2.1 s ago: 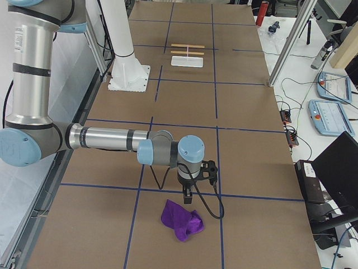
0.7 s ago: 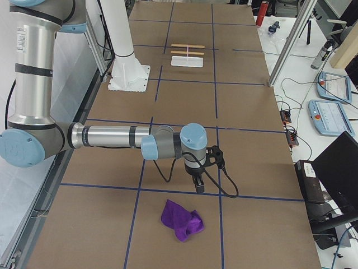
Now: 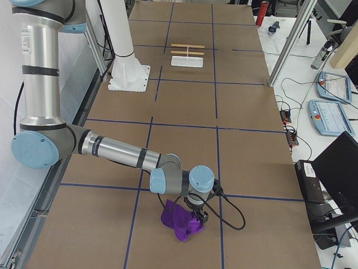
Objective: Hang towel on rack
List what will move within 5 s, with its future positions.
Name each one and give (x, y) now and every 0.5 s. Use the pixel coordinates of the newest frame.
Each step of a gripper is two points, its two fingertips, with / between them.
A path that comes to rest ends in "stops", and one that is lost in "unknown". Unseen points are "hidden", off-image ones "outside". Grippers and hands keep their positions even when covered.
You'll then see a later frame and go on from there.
purple towel: (181, 221) (181, 221) (183, 218) (189, 211) (196, 201) (207, 169) (211, 130) (206, 113) (200, 98) (199, 80) (198, 70)
robot's left gripper: outside outside outside outside outside outside outside/(218, 2) (216, 17)/(218, 17) (208, 35)/(215, 34) (204, 46)/(214, 46) (200, 51)/(210, 51)
robot's right gripper: (187, 201)/(198, 218) (182, 209)/(192, 225) (185, 213)/(190, 222) (193, 213)/(193, 213) (206, 187)/(206, 187) (219, 138)/(219, 138) (217, 103)/(217, 103) (212, 82)/(212, 82) (205, 69)/(205, 69) (202, 51)/(202, 51) (203, 45)/(203, 45)

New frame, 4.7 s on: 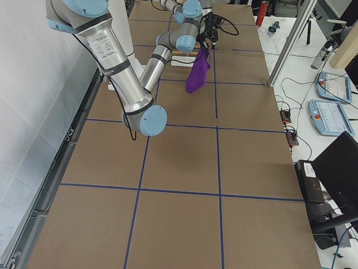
purple towel: (198, 72) (198, 69) (197, 67) (197, 66) (197, 65) (197, 64) (197, 64) (198, 66) (200, 71) (199, 65) (198, 58)
robot's left gripper: (202, 49)/(212, 49) (199, 51)/(210, 51) (199, 51)/(210, 51) (203, 53)/(206, 53) (203, 52)/(206, 52) (201, 53)/(205, 53) (201, 53)/(204, 53) (203, 53)/(203, 53) (202, 49)/(202, 49) (200, 44)/(200, 44) (197, 41)/(198, 41)
robot's right gripper: (203, 47)/(203, 48) (203, 44)/(203, 44) (201, 40)/(201, 40) (200, 39)/(200, 39) (200, 38)/(200, 38) (200, 36)/(200, 36) (200, 36)/(200, 36) (200, 38)/(200, 38) (196, 46)/(200, 53) (197, 61)/(203, 73) (202, 89)/(210, 100)

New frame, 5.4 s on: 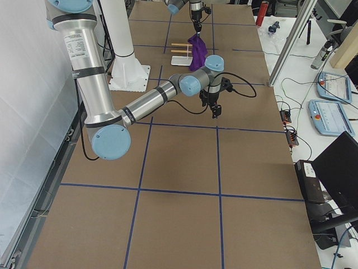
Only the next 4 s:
robot's left gripper: (198, 37)/(198, 37) (197, 36)/(199, 38) (198, 30)/(199, 33) (203, 13)/(201, 19) outside/(199, 3) outside/(195, 0) outside stops
robot's right gripper: (204, 106)/(213, 117) (203, 111)/(213, 122) (204, 118)/(214, 130) (203, 150)/(212, 165) (195, 178)/(202, 197) (196, 176)/(200, 196) stops

